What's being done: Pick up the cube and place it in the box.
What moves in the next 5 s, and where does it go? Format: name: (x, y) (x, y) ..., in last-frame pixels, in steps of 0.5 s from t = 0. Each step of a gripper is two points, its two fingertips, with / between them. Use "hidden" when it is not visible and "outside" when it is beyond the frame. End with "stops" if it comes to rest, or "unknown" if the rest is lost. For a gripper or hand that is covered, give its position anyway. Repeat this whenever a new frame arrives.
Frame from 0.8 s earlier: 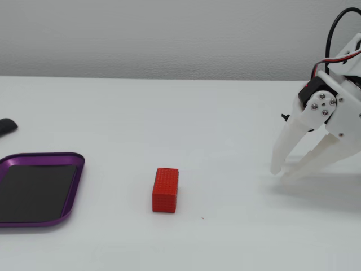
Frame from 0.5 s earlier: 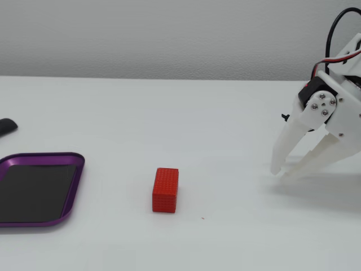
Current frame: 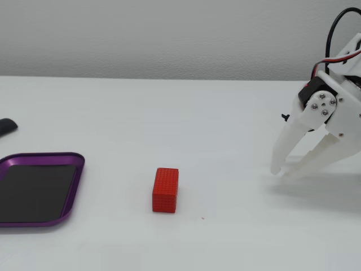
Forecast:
red block: (165, 190) (165, 190) (165, 190) (165, 190) (165, 190) (165, 190) (165, 190) (165, 190) (171, 189) (165, 124) (138, 89)
white robot gripper: (274, 173)/(283, 180) (274, 173)/(283, 180) (273, 172)/(281, 179) (272, 171)/(280, 179) (240, 109)/(247, 121) (189, 121)/(225, 134) (148, 157)/(206, 167) (132, 187)/(194, 195) (146, 199)/(190, 203) (145, 132)/(177, 142) (117, 85)/(140, 110)

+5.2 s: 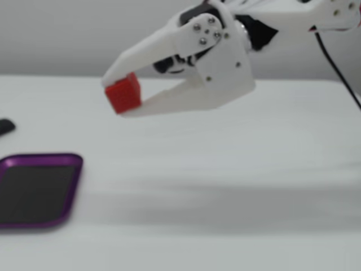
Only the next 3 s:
red block: (124, 93) (61, 130) (26, 156) (21, 175) (16, 195) stops
white robot gripper: (104, 84)/(121, 115) (39, 123)/(59, 152) (2, 156)/(28, 178) (23, 133)/(64, 159) (45, 109)/(101, 139) (187, 79)/(234, 115) (241, 150)/(278, 180)

